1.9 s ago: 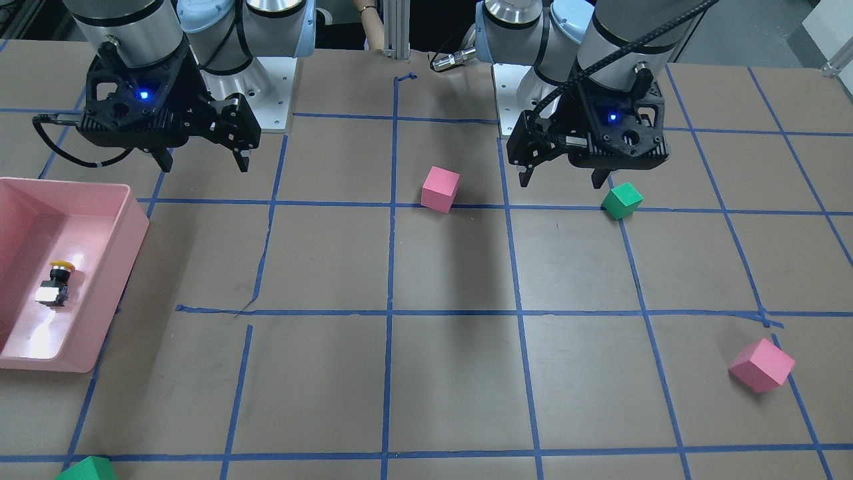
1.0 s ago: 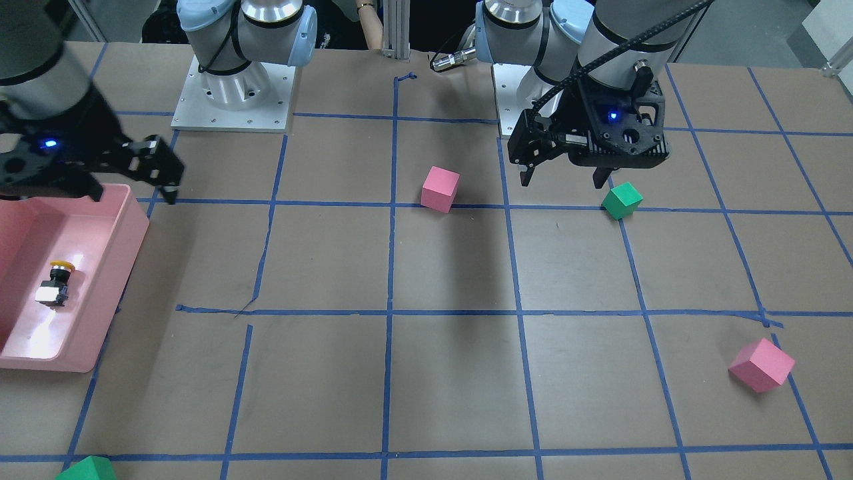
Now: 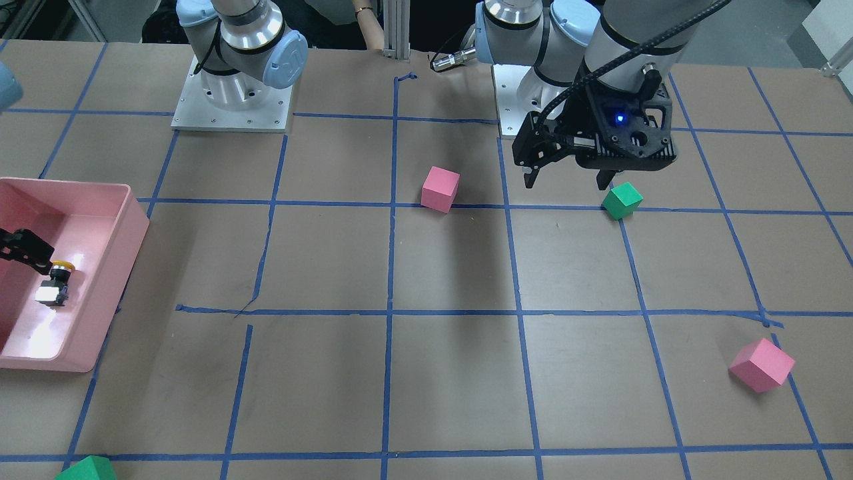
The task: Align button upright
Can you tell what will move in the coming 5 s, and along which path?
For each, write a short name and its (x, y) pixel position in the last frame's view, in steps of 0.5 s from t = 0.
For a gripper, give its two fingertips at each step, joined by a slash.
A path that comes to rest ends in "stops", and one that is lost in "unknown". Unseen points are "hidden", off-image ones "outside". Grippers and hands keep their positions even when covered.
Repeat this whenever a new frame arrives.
robot's right gripper: (47, 271)/outside (60, 289)/(8, 282) (70, 292)/(19, 285) (74, 290)/(23, 285) (78, 292)/(28, 289) (79, 292)/(33, 290) (71, 292)/(49, 291) (51, 292)/(27, 292) (34, 286)/(6, 286) (138, 298)/(110, 298) (281, 300)/(256, 301)

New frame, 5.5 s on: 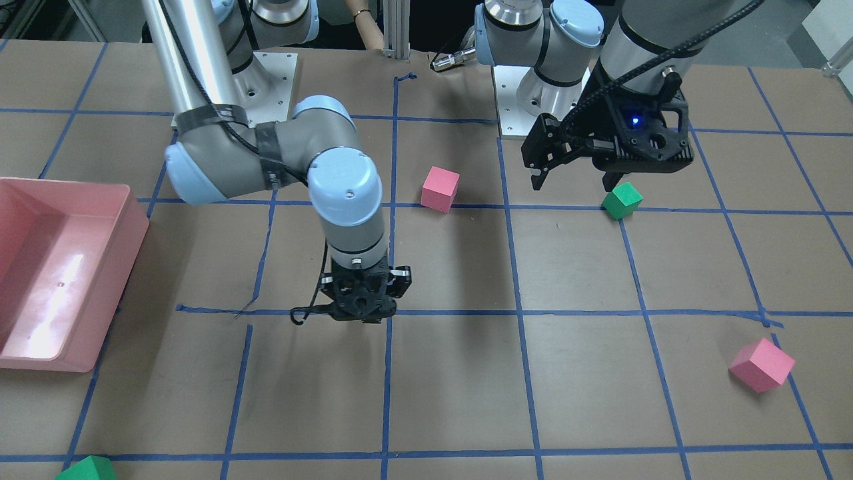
robot's left gripper: (603, 186)/(538, 186) (603, 187)/(538, 186) (603, 187)/(538, 186) (598, 187)/(534, 187) (583, 194)/(522, 196) (546, 219)/(489, 221) (492, 241)/(441, 245) (448, 265)/(399, 270) (419, 286)/(372, 288) (419, 285)/(374, 284) (415, 287)/(381, 286)
robot's right gripper: (383, 303)/(361, 305) (412, 303)/(391, 306) (411, 300)/(390, 303) (409, 297)/(387, 301) (404, 287)/(357, 299) (290, 256)/(230, 262) (231, 191)/(161, 194) (222, 164)/(148, 167) (226, 165)/(153, 167) stops

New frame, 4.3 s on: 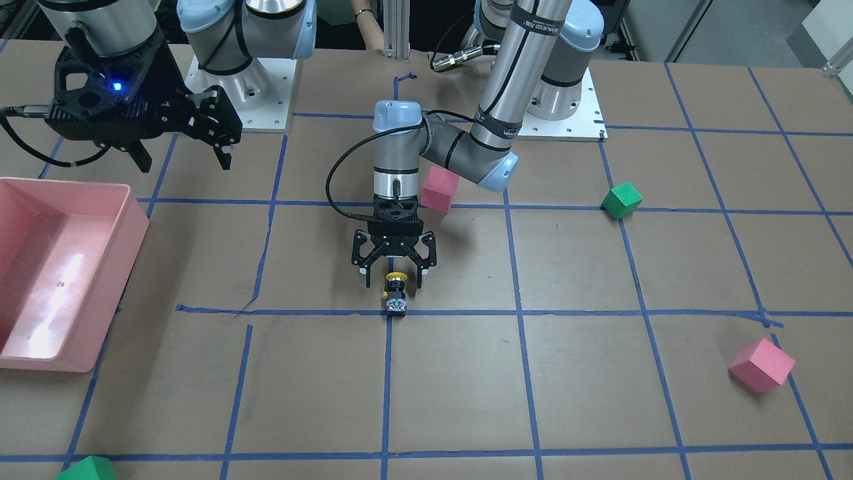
yellow-capped push button: (396, 295) (397, 295) (398, 295) (401, 297) (403, 301) (394, 295) (384, 299) (383, 303) stops
robot's left gripper: (417, 287)/(371, 287) (419, 285)/(376, 283) (410, 289)/(390, 288) (409, 301)/(387, 301) (413, 291)/(391, 294) (393, 275)/(376, 287) (389, 285)/(377, 302) (385, 291)/(373, 311) (396, 287)/(376, 322) (437, 288)/(406, 328) (531, 255)/(475, 269)

